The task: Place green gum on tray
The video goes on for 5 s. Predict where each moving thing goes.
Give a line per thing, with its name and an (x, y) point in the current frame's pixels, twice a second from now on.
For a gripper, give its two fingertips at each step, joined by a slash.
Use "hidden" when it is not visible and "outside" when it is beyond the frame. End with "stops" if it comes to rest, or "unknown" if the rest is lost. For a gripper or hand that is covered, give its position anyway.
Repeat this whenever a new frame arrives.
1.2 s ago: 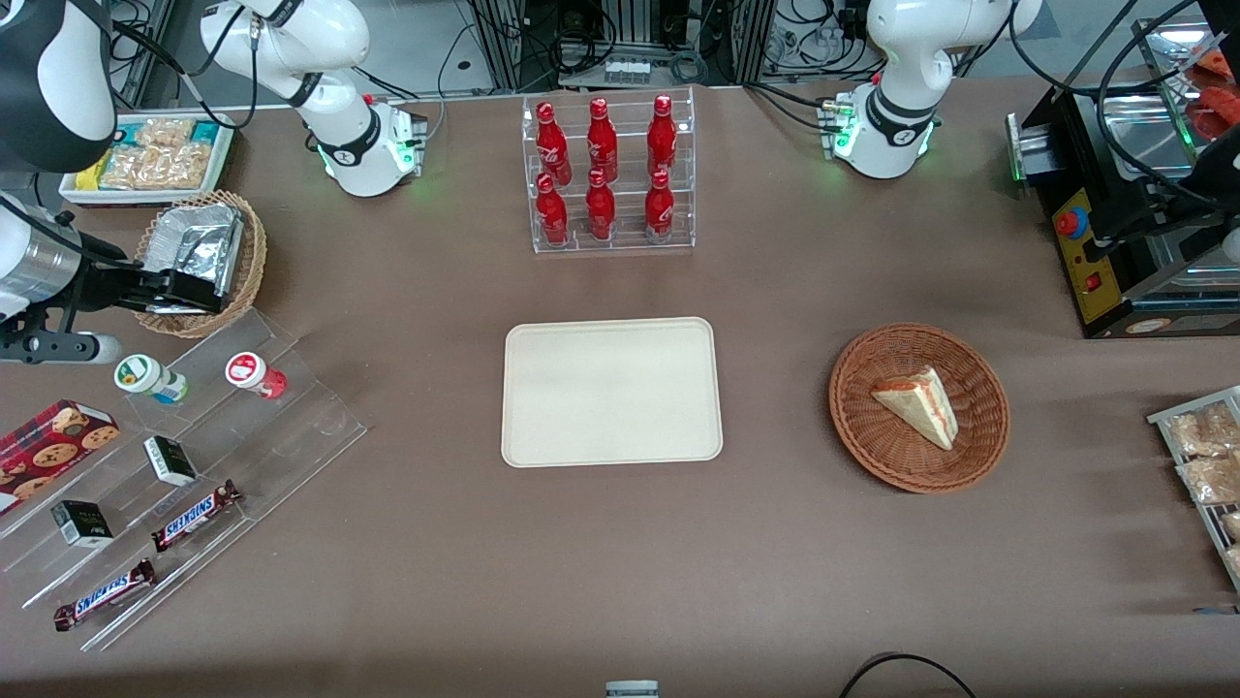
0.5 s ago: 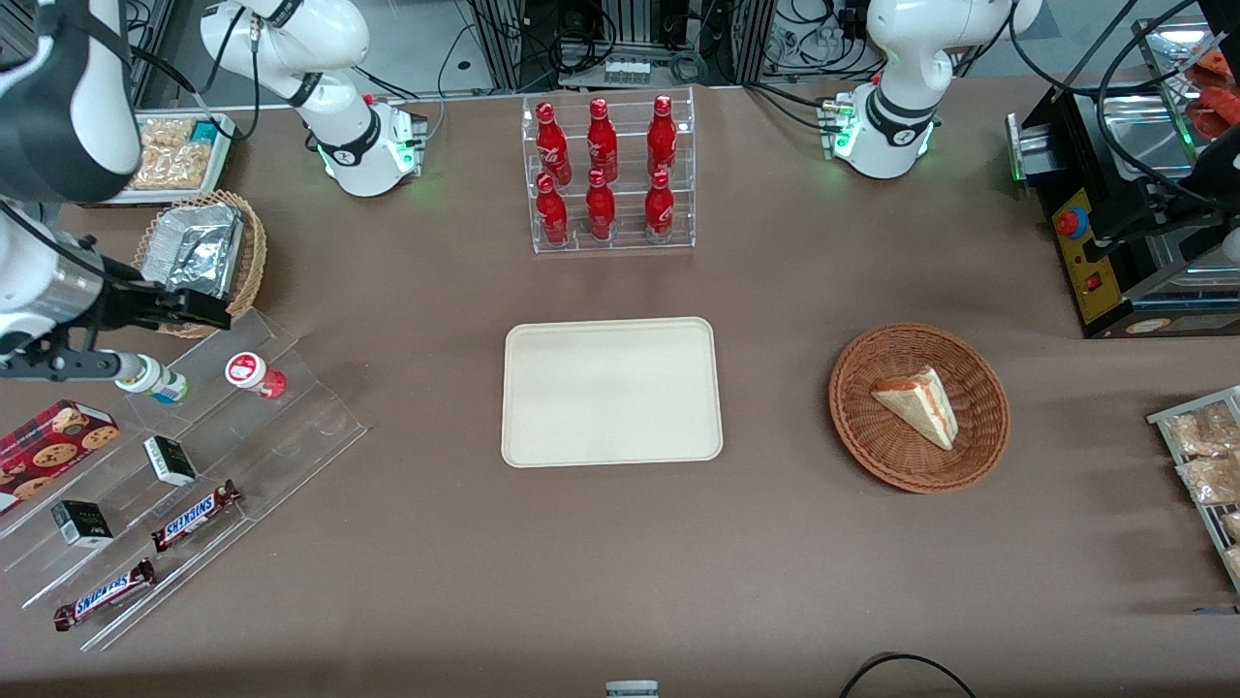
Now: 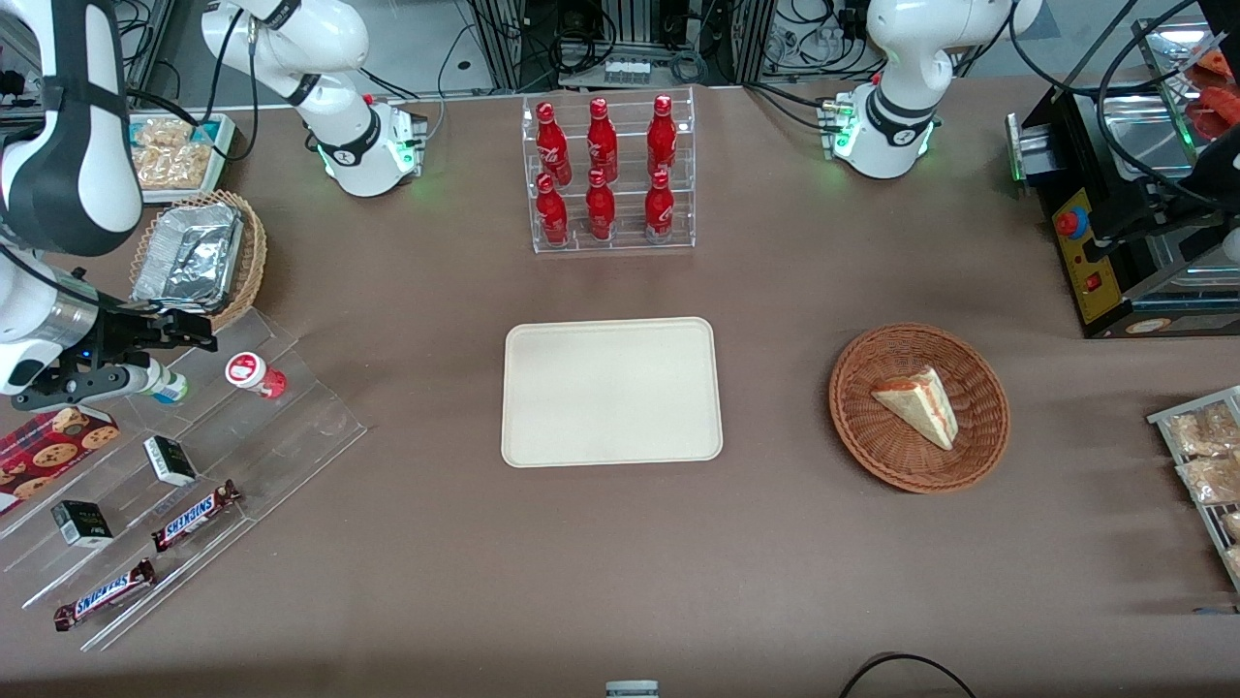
green and white gum bottle: (149, 378) (149, 378) (149, 378) (149, 378) (149, 378) (157, 379) (188, 384) (218, 388) (315, 382) (439, 369) hidden
black robot gripper: (213, 341)/(207, 324) (186, 349)/(177, 326) (155, 357)/(150, 333) (156, 365)/(154, 341) (158, 374)/(159, 349) (166, 381)/(170, 355) (196, 385)/(200, 358) (226, 388)/(230, 360) (330, 381)/(333, 351) (463, 367)/(468, 341) (548, 368)/(557, 346)

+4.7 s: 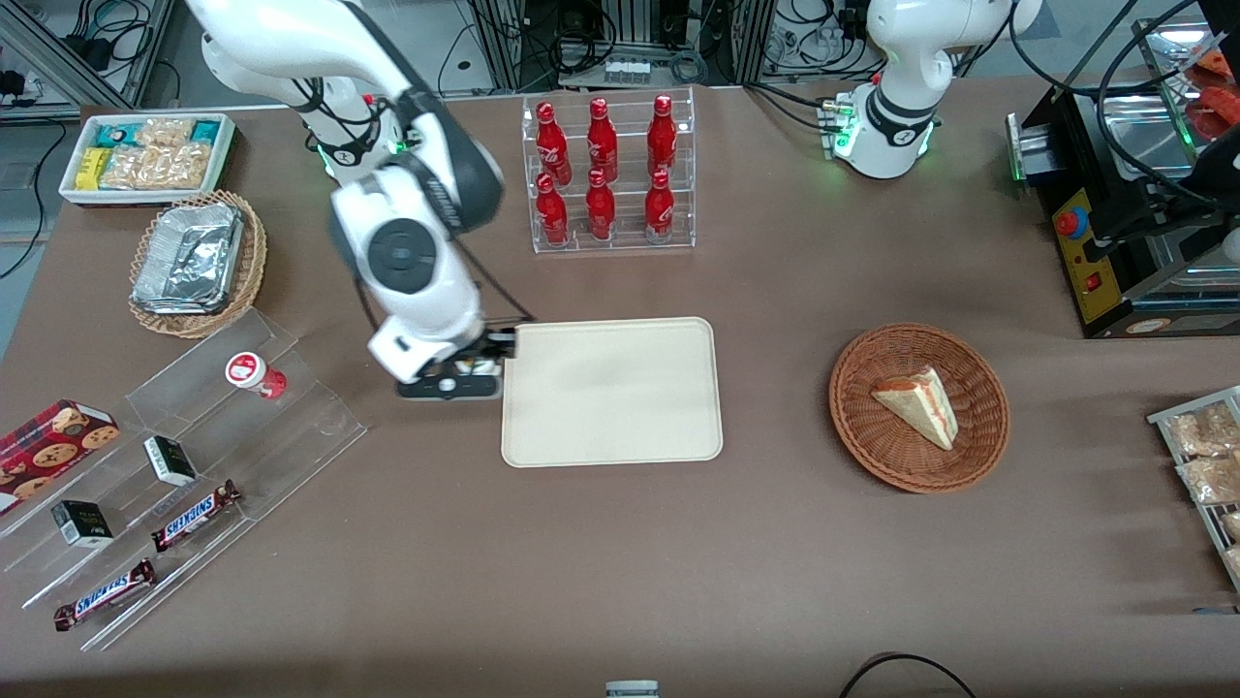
green and white gum bottle: (479, 364) hidden hidden hidden hidden hidden hidden (606, 382) stops
black robot gripper: (504, 363)/(511, 339) (572, 371)/(582, 349) (615, 378)/(627, 357) (621, 382)/(634, 362) (628, 386)/(641, 367) (628, 384)/(641, 364) (624, 378)/(637, 356) (606, 371)/(616, 348) (537, 356)/(544, 337) (461, 349)/(463, 331) (369, 354)/(368, 336)

